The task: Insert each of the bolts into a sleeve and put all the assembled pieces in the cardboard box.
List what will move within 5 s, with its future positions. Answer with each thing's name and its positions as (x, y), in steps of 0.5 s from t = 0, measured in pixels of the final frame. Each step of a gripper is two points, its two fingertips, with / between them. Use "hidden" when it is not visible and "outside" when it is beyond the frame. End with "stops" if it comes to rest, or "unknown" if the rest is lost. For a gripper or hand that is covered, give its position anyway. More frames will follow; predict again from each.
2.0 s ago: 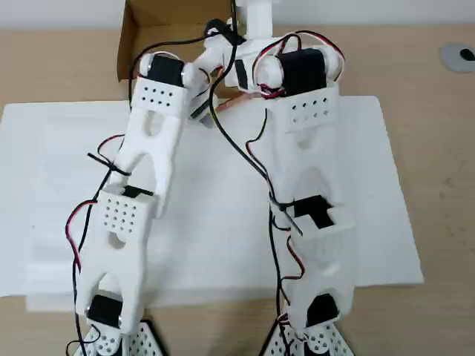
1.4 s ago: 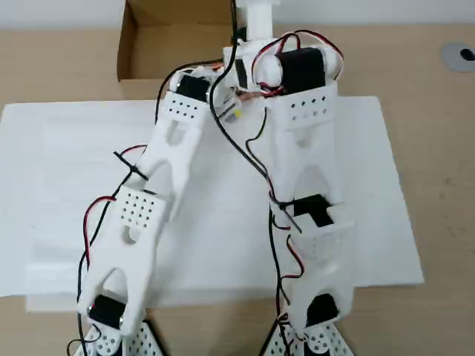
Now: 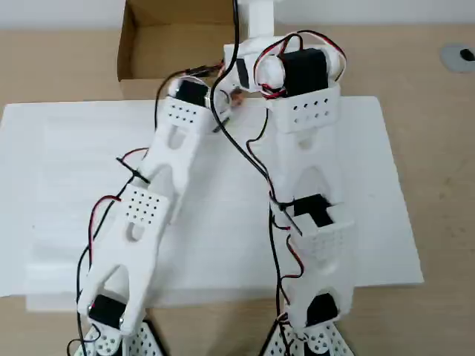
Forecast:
copper bolt: (225, 108) hidden hidden (171, 118) (171, 118) (171, 118) (171, 118) (171, 118) hidden hidden hidden
left gripper: (222, 104)/(228, 111) (193, 102)/(198, 108) (173, 124)/(183, 134) (151, 131)/(166, 143) (148, 127)/(165, 138) (158, 119)/(176, 130) (167, 111)/(186, 121) (170, 104)/(188, 112) (165, 97)/(179, 104) (159, 91)/(169, 96) (148, 107)/(157, 110)
right gripper: (251, 90)/(261, 83) (251, 90)/(261, 83) (248, 88)/(259, 81) (245, 86)/(255, 79) (243, 86)/(254, 79) stops

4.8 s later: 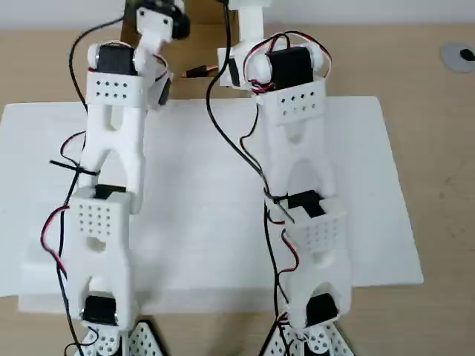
copper bolt: hidden hidden (124, 185) (117, 162) (105, 133) (121, 137) (136, 141) (135, 137) (134, 133) (144, 134) (153, 136)
left gripper: (156, 88)/(163, 90) (137, 136)/(147, 139) (119, 185)/(131, 187) (110, 162)/(123, 159) (88, 129)/(104, 122) (109, 133)/(124, 128) (129, 138)/(144, 134) (127, 133)/(143, 129) (124, 128)/(142, 123) (130, 130)/(149, 125) (136, 133)/(155, 127)
right gripper: (243, 86)/(254, 79) (236, 87)/(247, 80) (229, 88)/(240, 81) (233, 93)/(243, 86) (233, 113)/(244, 106) (219, 129)/(230, 121) (206, 145)/(216, 136) (193, 146)/(206, 136) (181, 147)/(195, 136) stops

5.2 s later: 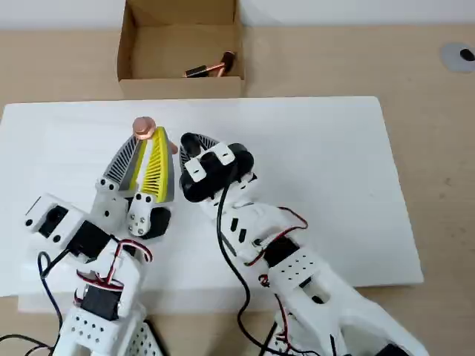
copper bolt: (157, 136) (166, 141) (168, 142) (166, 143) (163, 144) (163, 145) (169, 147) (175, 148) (170, 144) stops
black sleeve: (191, 144) (186, 158) stops
left gripper: (138, 133)/(158, 128) (145, 137)/(167, 131) (148, 135)/(169, 131) (146, 135)/(166, 131) (143, 136)/(163, 131) (144, 136)/(164, 131) (151, 137)/(170, 133) (157, 139)/(177, 135) (149, 135)/(171, 130) (156, 136)/(175, 133) (154, 137)/(174, 133)
right gripper: (183, 147)/(198, 135) (179, 159)/(192, 149) stops

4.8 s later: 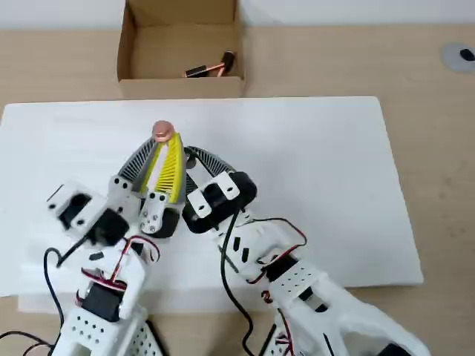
copper bolt: (171, 144) (171, 143) (175, 148) (179, 153) (168, 160) (146, 168) (122, 172) (107, 174) (126, 195) (130, 206) (145, 200)
black sleeve: (189, 157) (189, 157) (192, 156) (195, 155) (196, 154) (195, 151) (194, 149) (195, 149) (201, 147) (208, 139) (208, 136)
left gripper: (155, 137)/(175, 133) (151, 136)/(172, 131) (156, 143)/(177, 139) (161, 150)/(181, 147) (159, 149)/(174, 147) (151, 142)/(160, 142) (133, 138)/(137, 139) (111, 147)/(116, 148) (122, 174)/(129, 174) (122, 183)/(132, 182) (123, 180)/(143, 174)
right gripper: (180, 159)/(194, 148) (180, 159)/(194, 148) (184, 158)/(198, 147) (187, 157)/(202, 146) (188, 155)/(203, 144) (186, 153)/(202, 142) (186, 151)/(202, 139) (186, 151)/(203, 139) (192, 149)/(209, 137) (199, 141)/(216, 130) (198, 139)/(215, 128)

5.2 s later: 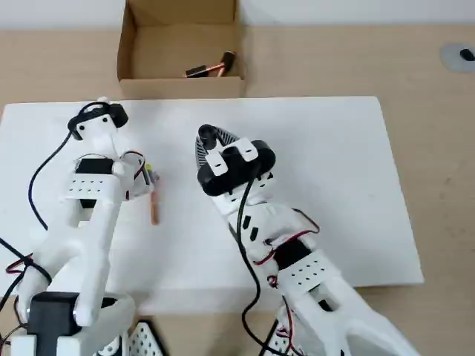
copper bolt: (154, 198) (168, 198) (168, 199) (163, 187) (154, 167) (146, 148) (149, 141) (157, 139) (172, 142) (177, 145) (183, 148)
black sleeve: (208, 136) (208, 140) (222, 134) (227, 131) (228, 130) (228, 129) (214, 138) (200, 148) (197, 154) (198, 156) (198, 158)
left gripper: (123, 179)/(150, 169) (142, 175)/(166, 169) (159, 179)/(180, 175) (159, 173)/(178, 170) (149, 159)/(166, 157) (139, 146)/(153, 145) (140, 139)/(156, 137) (146, 135)/(164, 132) (161, 136)/(180, 136) (163, 138)/(183, 137) (165, 140)/(186, 138)
right gripper: (198, 139)/(215, 128) (199, 142)/(216, 131) (212, 137)/(230, 127) (218, 133)/(235, 124) (218, 132)/(235, 122) (218, 131)/(235, 120) (204, 140)/(222, 129) (191, 150)/(207, 138) (189, 156)/(205, 143) (190, 157)/(205, 145) (190, 159)/(205, 147)

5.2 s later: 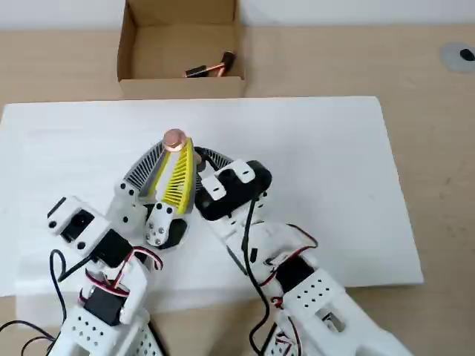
copper bolt: (185, 149) (190, 151) (181, 148) (168, 144) (156, 140) (160, 141) (168, 144) (175, 146) (178, 148) (183, 151) (194, 159)
black sleeve: (198, 159) (197, 159) (197, 159) (197, 159) (197, 159) (197, 160) (197, 160) (197, 162) (197, 167) stops
left gripper: (166, 140)/(187, 138) (177, 144)/(196, 144) (167, 141)/(186, 140) (152, 137)/(172, 134) (136, 133)/(157, 127) (139, 133)/(160, 128) (146, 135)/(167, 130) (153, 136)/(174, 132) (159, 138)/(179, 134) (167, 142)/(186, 140) (183, 153)/(201, 154)
right gripper: (190, 159)/(205, 148) (189, 161)/(204, 150) (189, 162)/(204, 150) (188, 162)/(205, 150) (188, 163)/(205, 151) (188, 164)/(205, 151) (188, 164)/(205, 152) (189, 166)/(205, 153) (189, 170)/(203, 156) (189, 174)/(203, 159) (192, 172)/(206, 157)

